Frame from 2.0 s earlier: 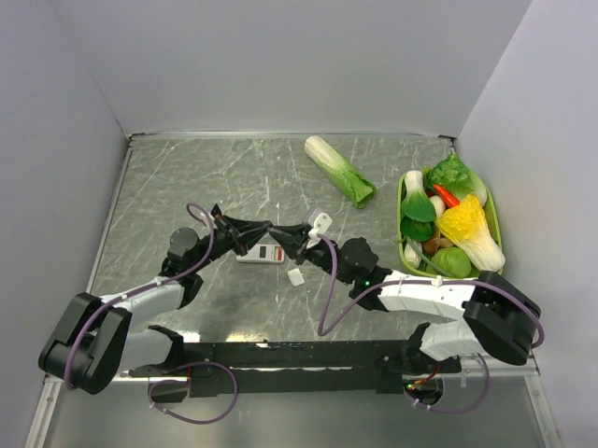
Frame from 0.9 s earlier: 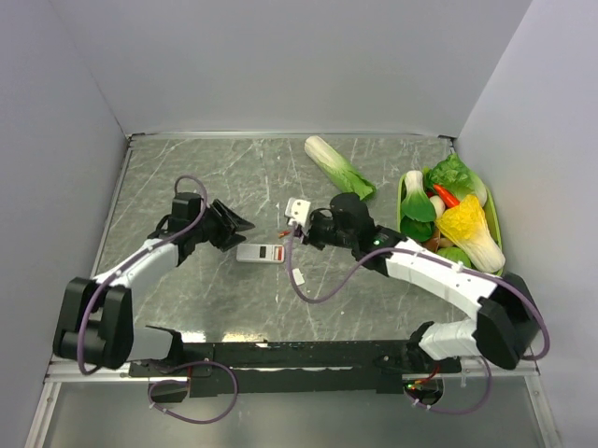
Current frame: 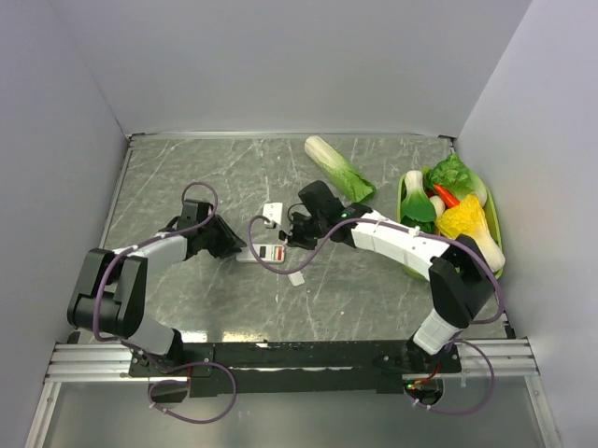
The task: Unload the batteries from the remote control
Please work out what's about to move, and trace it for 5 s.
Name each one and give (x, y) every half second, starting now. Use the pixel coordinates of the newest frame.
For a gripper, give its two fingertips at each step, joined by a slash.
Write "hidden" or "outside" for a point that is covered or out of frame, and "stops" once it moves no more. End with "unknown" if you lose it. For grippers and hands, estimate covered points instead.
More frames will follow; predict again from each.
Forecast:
thin screwdriver: (285, 241) (281, 241) (276, 242) hidden (286, 242) (289, 242) (293, 244) (298, 249) stops

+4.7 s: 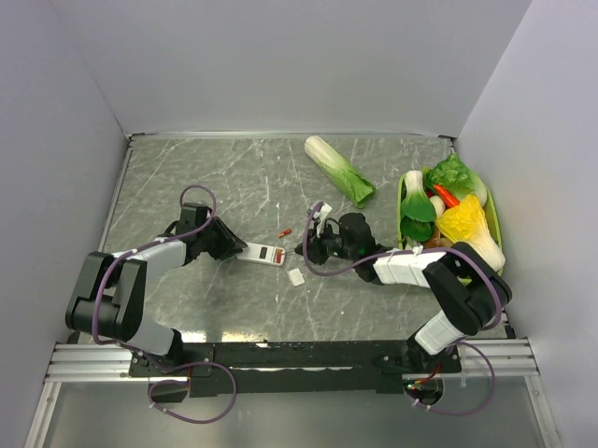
red battery: (278, 257) (278, 257) (278, 257) (278, 257) (274, 258) (273, 259) (272, 260) (272, 267) (270, 284) (267, 301) (265, 312)
thin screwdriver: (299, 250) (300, 250) (300, 250) (301, 251) (300, 253) (300, 255) (299, 255) (298, 255) (300, 250) (292, 268) (286, 299)
robot's left gripper: (241, 249)/(245, 245) (241, 250)/(245, 245) (241, 250)/(246, 245) (241, 250)/(246, 245) (242, 249)/(247, 244) (243, 249)/(247, 244) (244, 249)/(249, 244) (245, 249)/(250, 244) (247, 248)/(253, 242) (237, 225)/(254, 210) (219, 231)/(238, 214)
robot's right gripper: (295, 250)/(297, 248) (297, 249)/(299, 247) (299, 250)/(301, 249) (301, 250)/(302, 249) (300, 251)/(302, 250) (299, 253)/(300, 252) (299, 252)/(300, 252) (298, 253)/(299, 252) (298, 253)/(299, 252) (297, 245)/(298, 244) (289, 303)/(290, 301)

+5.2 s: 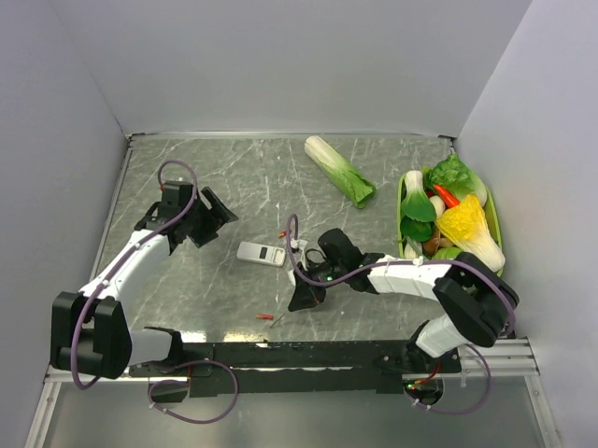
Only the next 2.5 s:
robot's left gripper: (218, 234)/(236, 217) (213, 234)/(231, 216) (203, 225)/(223, 210) (204, 227)/(226, 212) (205, 228)/(227, 213) (215, 222)/(236, 212)
robot's right gripper: (289, 308)/(290, 306) (286, 305)/(287, 304) (309, 250)/(311, 249) (324, 241)/(333, 237) (320, 260)/(331, 256) (310, 250)/(337, 237)

